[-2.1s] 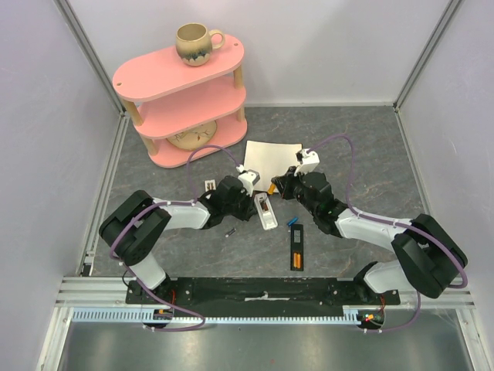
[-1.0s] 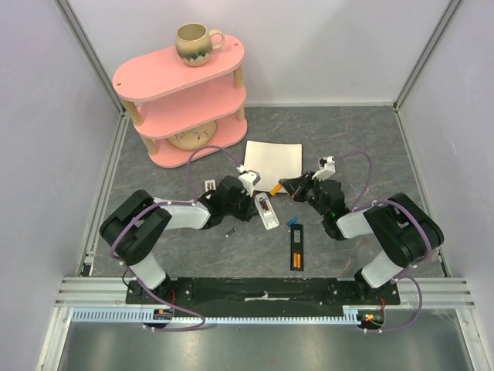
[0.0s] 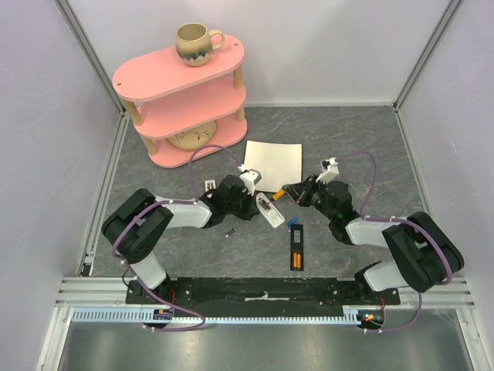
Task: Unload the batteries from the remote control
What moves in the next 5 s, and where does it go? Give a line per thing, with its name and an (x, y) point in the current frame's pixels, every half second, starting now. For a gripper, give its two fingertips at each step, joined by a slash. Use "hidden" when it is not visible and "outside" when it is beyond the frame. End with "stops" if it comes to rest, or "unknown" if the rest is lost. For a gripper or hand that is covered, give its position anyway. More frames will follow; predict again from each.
orange-handled screwdriver: (276, 196) (276, 198) (272, 201) (270, 199) (271, 199) (275, 200) (276, 201) (273, 205) stops
white remote control: (269, 210) (268, 213) (258, 221) (257, 222) (256, 223) (257, 223) (264, 226) (268, 226) (271, 226) stops
black battery: (267, 205) (267, 207) (263, 218) (262, 220) (262, 221) (262, 220) (264, 221) (267, 221) stops
robot's left gripper: (258, 211)/(258, 211) (257, 211)/(257, 211) (257, 210)/(257, 210) (253, 211)/(253, 211) (246, 211)/(246, 211) (246, 215)/(246, 215) (255, 230)/(255, 230) (261, 230)/(261, 230) (262, 230)/(262, 230) stops
robot's right gripper: (285, 187)/(285, 187) (285, 188)/(285, 188) (279, 190)/(279, 190) (276, 186)/(276, 186) (280, 187)/(280, 187) (282, 189)/(282, 189) (283, 188)/(283, 188) (279, 191)/(279, 191) (277, 194)/(277, 194) stops

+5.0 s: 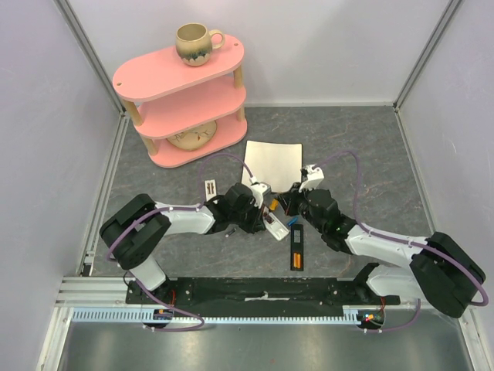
orange-handled screwdriver: (272, 207) (270, 207) (274, 209) (275, 207) (275, 200) (277, 201) (278, 202) (278, 202) (282, 193) (299, 188) (313, 189)
robot's left gripper: (264, 227)/(264, 227) (264, 226)/(264, 226) (264, 224)/(264, 224) (265, 222)/(265, 222) (266, 221)/(266, 221) (266, 221)/(266, 221) (267, 220)/(267, 220) (267, 220)/(267, 220) (256, 223)/(263, 228) (275, 241)/(287, 254) (302, 237)/(314, 251)
robot's right gripper: (278, 195)/(278, 195) (274, 195)/(274, 195) (277, 196)/(277, 196) (279, 194)/(279, 194) (283, 186)/(283, 186) (286, 188)/(286, 188) (281, 188)/(281, 188) (286, 191)/(286, 191) (288, 182)/(288, 182) (311, 175)/(311, 175) (327, 175)/(327, 175)

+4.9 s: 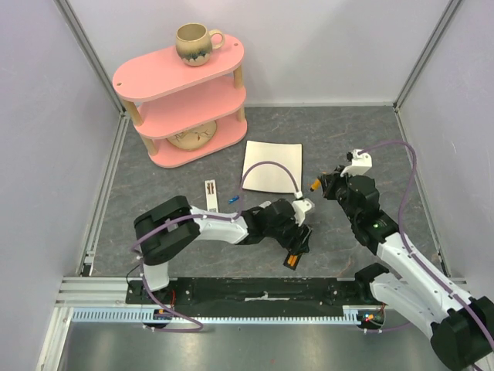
orange-handled screwdriver: (313, 188) (315, 191) (315, 195) (313, 197) (309, 202) (305, 207) (302, 213) (304, 219) stops
white remote control: (274, 217) (274, 217) (273, 217) (273, 217) (268, 212) stops
black remote control: (297, 247) (299, 247) (299, 246) (299, 237) (299, 232) (299, 231) stops
orange battery: (291, 258) hidden hidden hidden hidden hidden (287, 233) stops
orange battery: (294, 260) hidden hidden hidden hidden hidden (288, 236) hidden hidden hidden hidden
robot's left gripper: (297, 237)/(308, 250) (293, 241)/(306, 258) (284, 248)/(292, 259) (286, 243)/(291, 249) (280, 228)/(292, 242) (276, 232)/(284, 241) (278, 233)/(285, 241) (282, 233)/(289, 240) stops
robot's right gripper: (323, 175)/(323, 175) (328, 177)/(328, 177) (324, 182)/(324, 182) (322, 184)/(322, 184) (318, 184)/(318, 184) (312, 197)/(312, 197) (311, 201)/(311, 201) (312, 208)/(312, 208) (314, 208)/(314, 208) (315, 207)/(315, 207) (311, 205)/(311, 205)

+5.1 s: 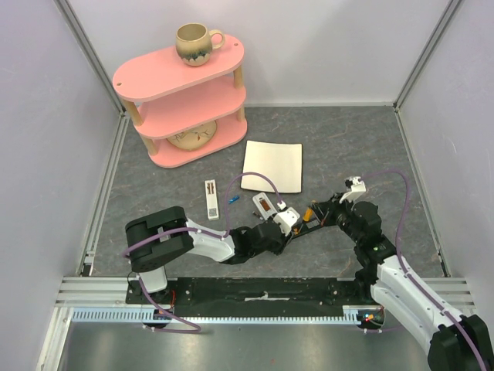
orange-handled screwdriver: (306, 218) (300, 213) (298, 215) (303, 214) (308, 213) (317, 215) (317, 215) (307, 213) (306, 211) (312, 214) (310, 222)
orange battery: (291, 233) (292, 231) (292, 231) hidden hidden (291, 225) stops
orange battery: hidden hidden hidden (298, 237) (304, 242) (306, 243) (303, 243) (297, 242) stops
robot's left gripper: (282, 233)/(289, 240) (285, 232)/(292, 239) (285, 232)/(292, 239) (288, 233)/(300, 247) (298, 243)/(306, 257) (292, 241)/(300, 252) (291, 237)/(296, 242) (291, 232)/(296, 236) (287, 224)/(293, 227) (283, 229)/(289, 233) (290, 236)/(295, 239)
robot's right gripper: (310, 205)/(310, 205) (303, 202)/(303, 202) (304, 208)/(304, 208) (310, 200)/(310, 200) (316, 200)/(316, 200) (326, 199)/(326, 199) (334, 203)/(334, 203) (317, 198)/(317, 198) (310, 197)/(310, 197) (324, 197)/(324, 197) (316, 212)/(316, 212)

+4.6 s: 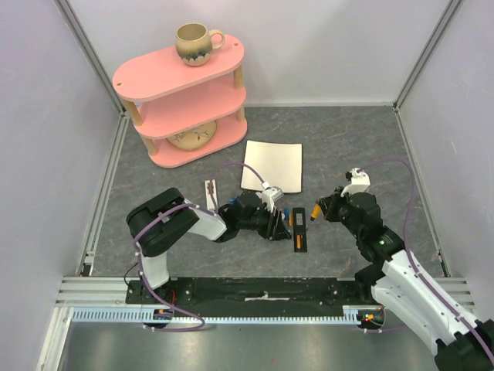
orange-handled screwdriver: (313, 215) (308, 225) (308, 226) (311, 226) (312, 227) (312, 227) (311, 227) (311, 226) (311, 226) stops
robot's left gripper: (286, 233)/(291, 236) (291, 236)/(295, 239) (292, 237)/(296, 239) (299, 244)/(302, 247) (299, 244)/(302, 247) (298, 245)/(298, 245) (297, 245)/(297, 245) stops
robot's right gripper: (320, 200)/(321, 200) (314, 211)/(314, 211) (313, 212)/(313, 212) (319, 213)/(319, 213) (320, 212)/(320, 212) (319, 214)/(319, 214) (317, 213)/(317, 213) (317, 212)/(317, 212) (316, 211)/(316, 211) (312, 210)/(312, 210) (310, 209)/(311, 209)

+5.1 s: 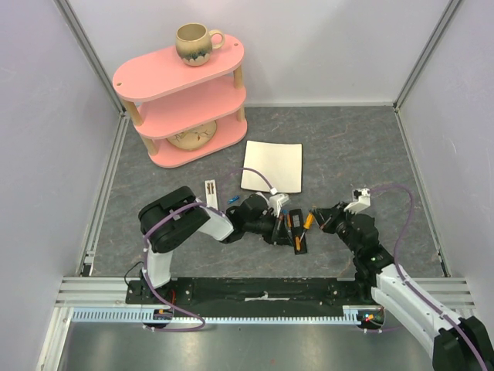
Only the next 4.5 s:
orange-handled screwdriver: (307, 225) (302, 226) (303, 230) (295, 232) (287, 233) (275, 241) (265, 247) (270, 242) stops
orange battery: (298, 243) (283, 280) (286, 292) stops
robot's left gripper: (293, 243)/(293, 243) (291, 238)/(291, 238) (274, 231)/(282, 236) (254, 214)/(267, 226) (248, 216)/(261, 228) (246, 217)/(260, 229) (245, 217)/(259, 229) (244, 215)/(258, 227) (220, 208)/(241, 215) (197, 203)/(222, 204)
robot's right gripper: (311, 210)/(311, 210) (309, 211)/(309, 211) (309, 214)/(309, 214) (307, 212)/(307, 212) (289, 216)/(289, 216) (257, 230)/(257, 230) (252, 232)/(261, 228) (251, 226)/(266, 220) (273, 205)/(297, 200) (311, 191)/(340, 193)

